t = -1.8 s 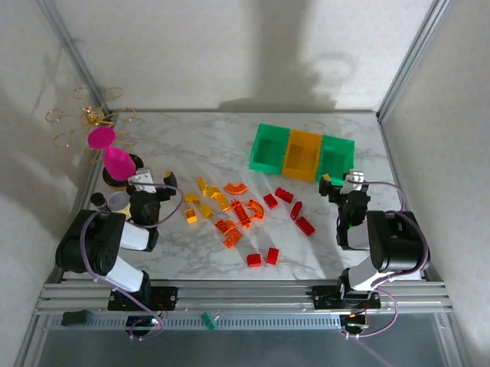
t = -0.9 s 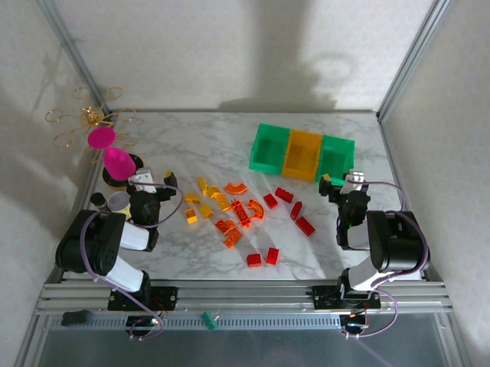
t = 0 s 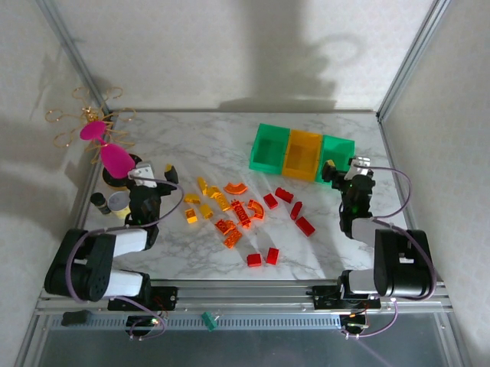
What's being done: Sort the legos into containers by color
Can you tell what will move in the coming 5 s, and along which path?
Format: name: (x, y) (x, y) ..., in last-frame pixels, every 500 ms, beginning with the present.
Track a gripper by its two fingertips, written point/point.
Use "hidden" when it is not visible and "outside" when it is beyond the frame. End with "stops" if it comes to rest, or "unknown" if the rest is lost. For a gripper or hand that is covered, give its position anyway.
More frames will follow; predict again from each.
pink plastic goblet: (110, 151) (121, 176) (119, 177) (125, 181) (130, 185) (135, 188) stops
spice jar with black cap: (100, 203) (99, 206) (102, 226) hidden hidden hidden hidden hidden hidden (100, 231) (100, 231)
robot's left gripper: (140, 170)/(167, 166) (140, 164)/(166, 157) (156, 164)/(177, 154) (194, 174)/(215, 168) (219, 187)/(240, 185) (223, 187)/(244, 183) (222, 186)/(244, 182) (220, 182)/(242, 178) (219, 171)/(242, 167) (219, 175)/(242, 170) (218, 176)/(241, 172)
robot's right gripper: (332, 162)/(358, 166) (340, 156)/(361, 170) (332, 159)/(354, 172) (300, 175)/(323, 183) (280, 194)/(301, 195) (277, 191)/(293, 189) (280, 188)/(286, 187) (282, 188)/(285, 187) (276, 173)/(281, 173) (272, 195)/(285, 193) (275, 195)/(282, 194)

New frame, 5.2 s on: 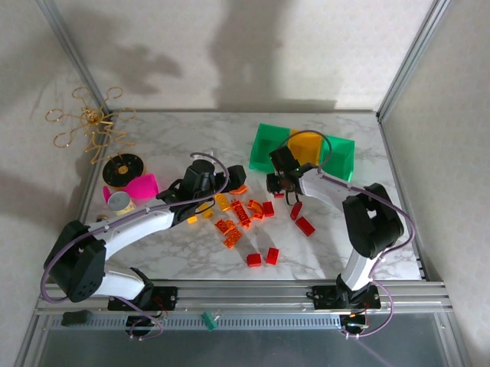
red studded lego brick: (276, 192) hidden hidden (279, 150) (279, 150) (279, 150) hidden hidden (279, 150) stops
small red lego brick: (268, 209) (268, 209) (268, 209) (268, 209) hidden hidden hidden hidden (265, 145) stops
robot's left gripper: (217, 174)/(241, 169) (211, 162)/(233, 155) (211, 162)/(233, 154) (212, 183)/(234, 178) (210, 193)/(232, 187) (210, 193)/(232, 187) (210, 187)/(232, 181) (205, 171)/(228, 162) (207, 171)/(229, 164) (217, 191)/(240, 187) (221, 196)/(243, 192)
robot's right gripper: (272, 185)/(279, 185) (265, 144)/(272, 143) (262, 145)/(276, 144) (264, 194)/(282, 193) (259, 206)/(275, 206) (266, 208)/(275, 208) (264, 181)/(271, 181) (266, 141)/(275, 141) (271, 146)/(286, 146) (288, 192)/(308, 195) (289, 205)/(301, 207)

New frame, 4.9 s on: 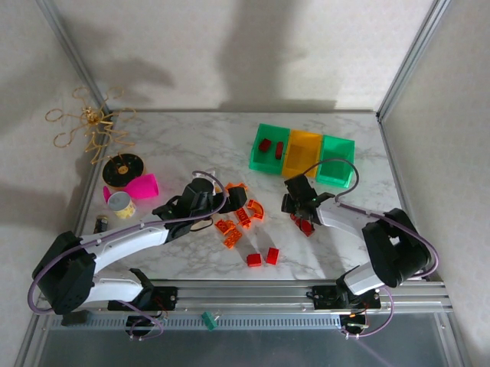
red rounded lego brick: (296, 210) (293, 209) (284, 186) (274, 164) (273, 160) (273, 160) (273, 160) (273, 160) hidden hidden (273, 160)
robot's left gripper: (221, 195)/(243, 192) (219, 195)/(242, 191) (217, 179)/(241, 175) (210, 173)/(233, 167) (215, 184)/(238, 179) (221, 203)/(244, 201) (218, 207)/(240, 204) (217, 206)/(240, 203) (213, 186)/(237, 181) (205, 179)/(228, 172) (204, 180)/(227, 173)
robot's right gripper: (288, 204)/(303, 207) (289, 201)/(295, 202) (275, 155)/(280, 155) (265, 141)/(276, 142) (280, 169)/(297, 170) (288, 215)/(311, 218) (289, 229)/(305, 231) (294, 226)/(301, 226) (275, 172)/(283, 172) (265, 141)/(276, 141) (262, 153)/(280, 152)

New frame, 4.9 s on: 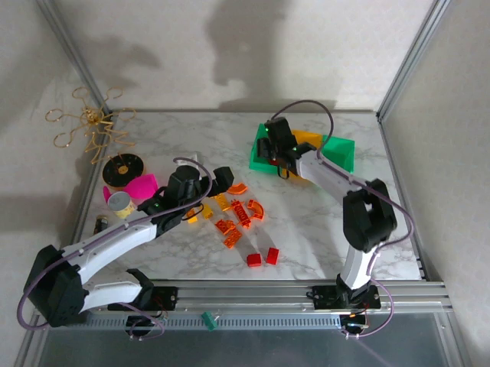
small red lego brick: (273, 256) (273, 256) (273, 256) (273, 256) hidden hidden hidden (265, 153) stops
robot's left gripper: (205, 177)/(228, 171) (206, 200)/(230, 196) (207, 215)/(230, 211) (206, 214)/(229, 210) (204, 211)/(227, 207) (202, 196)/(227, 190) (202, 185)/(226, 178) (204, 185)/(227, 177) (198, 207)/(220, 199) (190, 216)/(212, 208) (187, 218)/(209, 209)
robot's right gripper: (263, 146)/(279, 146) (268, 208)/(289, 207) (266, 238)/(286, 241) (268, 253)/(281, 255) (270, 239)/(278, 240) (278, 175)/(286, 176) (268, 139)/(279, 140) (265, 151)/(282, 152) (253, 208)/(272, 205) (245, 252)/(269, 248) (248, 259)/(264, 257)

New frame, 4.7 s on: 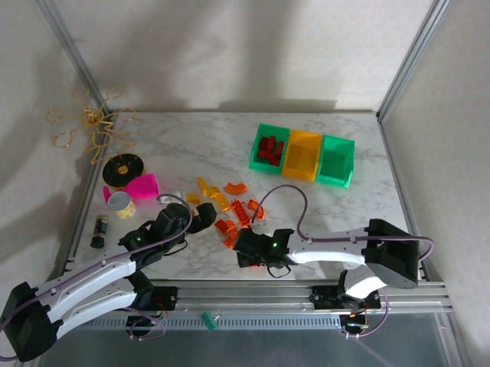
square red lego brick: (253, 260) hidden hidden hidden hidden hidden (269, 151) stops
curved orange lego piece: (256, 209) hidden hidden hidden (256, 209) (256, 209) (256, 209) (256, 209) (256, 208) (256, 207) (282, 179)
robot's left gripper: (188, 217)/(211, 207) (187, 218)/(209, 209) (191, 210)/(214, 202) (199, 192)/(222, 184) (202, 182)/(225, 173) (202, 180)/(225, 171) (199, 191)/(222, 183) (199, 198)/(221, 189) stops
robot's right gripper: (245, 257)/(268, 253) (250, 258)/(261, 256) (256, 221)/(267, 221) (263, 160)/(274, 161) (264, 140)/(278, 140) (264, 147)/(282, 147) (261, 189)/(280, 186) (259, 205)/(272, 204) (261, 207)/(266, 206) (262, 207)/(262, 207) (271, 197)/(271, 197)

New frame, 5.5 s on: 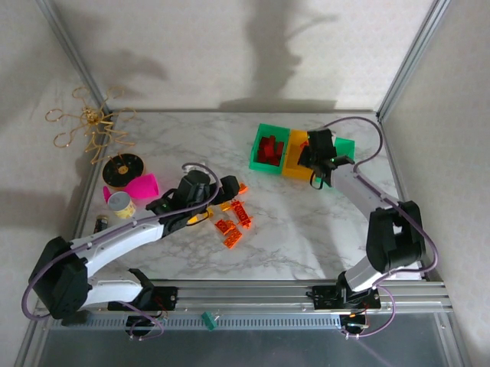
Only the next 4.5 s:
long orange lego piece: (241, 214) (241, 214) (241, 214) (241, 214) (241, 214) (241, 214) (243, 214) (247, 203) (293, 158) (296, 155)
robot's left gripper: (211, 189)/(234, 182) (220, 180)/(242, 173) (217, 178)/(240, 171) (199, 195)/(223, 188) (189, 202)/(213, 193) (187, 203)/(210, 193) (186, 203)/(210, 194) (193, 199)/(217, 190) (213, 184)/(236, 177) (222, 175)/(245, 168)
robot's right gripper: (311, 156)/(311, 156) (309, 143)/(314, 144) (293, 149)/(303, 151) (259, 189)/(272, 188) (237, 212)/(256, 208) (232, 211)/(249, 206) (237, 213)/(246, 210) (243, 198)/(250, 196) (293, 153)/(300, 154) (294, 141)/(306, 144)

